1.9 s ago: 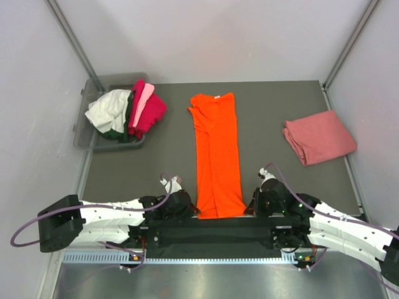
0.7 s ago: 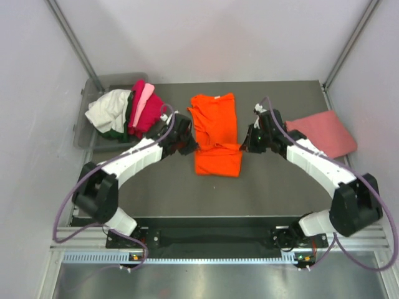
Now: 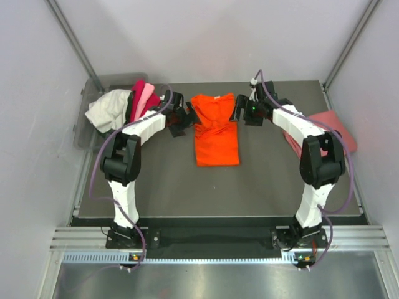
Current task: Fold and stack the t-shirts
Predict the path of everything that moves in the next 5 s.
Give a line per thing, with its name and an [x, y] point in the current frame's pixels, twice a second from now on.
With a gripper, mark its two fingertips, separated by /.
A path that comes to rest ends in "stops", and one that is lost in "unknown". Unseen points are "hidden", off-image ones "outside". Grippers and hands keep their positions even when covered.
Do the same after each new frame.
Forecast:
orange t-shirt: [216, 130] [216, 130] [216, 130] [216, 130] [216, 130] [216, 130] [215, 130] [213, 141] [213, 152] [213, 150] [211, 146]
robot's left gripper: [186, 134]/[201, 124] [179, 154]/[194, 147] [188, 165]/[198, 159] [191, 166]/[201, 161] [195, 168]/[202, 164] [196, 166]/[204, 162] [200, 163]/[200, 163] [195, 168]/[195, 168] [202, 184]/[202, 184] [193, 147]/[193, 147] [182, 125]/[191, 118]
robot's right gripper: [230, 120]/[245, 124] [240, 148]/[249, 149] [236, 157]/[242, 158] [236, 164]/[239, 164] [237, 164]/[237, 164] [236, 164]/[236, 164] [236, 164]/[236, 164] [236, 163]/[236, 163] [246, 177]/[246, 177] [239, 140]/[239, 140] [224, 115]/[241, 118]

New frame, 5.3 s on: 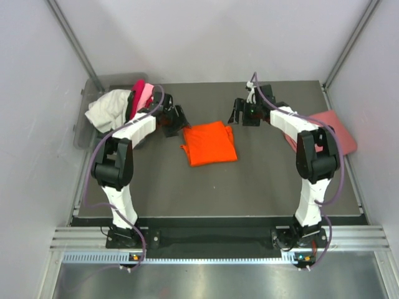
folded dusty-pink t-shirt: [320, 137] [320, 137] [320, 137] [320, 137] [315, 136] [296, 133] [292, 133] stops
robot's left gripper: [179, 134]/[191, 128] [175, 138]/[187, 134] [174, 148]/[186, 144] [174, 147]/[186, 143] [173, 147]/[185, 143] [172, 146]/[184, 142] [172, 146]/[185, 141] [178, 138]/[189, 134] [182, 143]/[191, 139] [186, 141]/[191, 138] [191, 140]/[191, 140]
robot's right gripper: [229, 123]/[242, 124] [250, 124]/[260, 124] [279, 135]/[287, 134] [287, 137]/[294, 136] [287, 137]/[287, 137] [265, 126]/[265, 126] [244, 131]/[258, 130] [222, 134]/[236, 137] [221, 134]/[229, 137] [224, 136]/[225, 137] [225, 137]/[226, 137]

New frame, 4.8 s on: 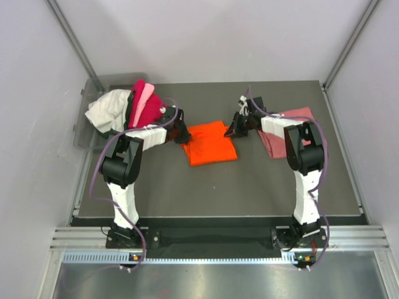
orange t-shirt: [209, 143] [217, 144] [223, 144] [245, 141] [272, 139] [294, 134] [295, 132] [294, 131] [294, 131] [295, 131] [299, 131]
robot's left gripper: [191, 140]/[192, 140] [198, 141]/[198, 141] [204, 140]/[204, 140] [222, 141]/[222, 141] [251, 139]/[251, 139] [277, 130]/[277, 130] [273, 124]/[273, 124] [255, 121]/[270, 118] [204, 113]/[219, 108] [169, 145]/[184, 139] [159, 146]/[174, 140]
robot's right gripper: [225, 136]/[225, 136] [230, 132]/[230, 132] [238, 134]/[238, 134] [262, 129]/[262, 129] [293, 128]/[293, 128] [316, 125]/[316, 126] [312, 122]/[312, 122] [306, 113]/[318, 121] [272, 121]/[278, 121] [258, 137]/[261, 137] [260, 134]/[262, 134]

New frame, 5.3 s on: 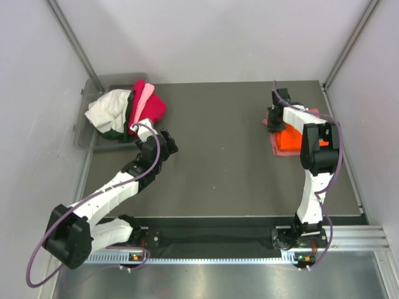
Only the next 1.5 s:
orange t-shirt: [301, 131] [312, 133] stops
folded dusty-pink t-shirt: [299, 133] [312, 135] stops
robot's left gripper: [158, 146]/[173, 140] [155, 149]/[171, 143] [146, 163]/[166, 156] [145, 170]/[165, 164]
robot's right gripper: [272, 132]/[273, 132] [278, 132]/[284, 132] [268, 136]/[290, 136] [273, 153]/[295, 155]

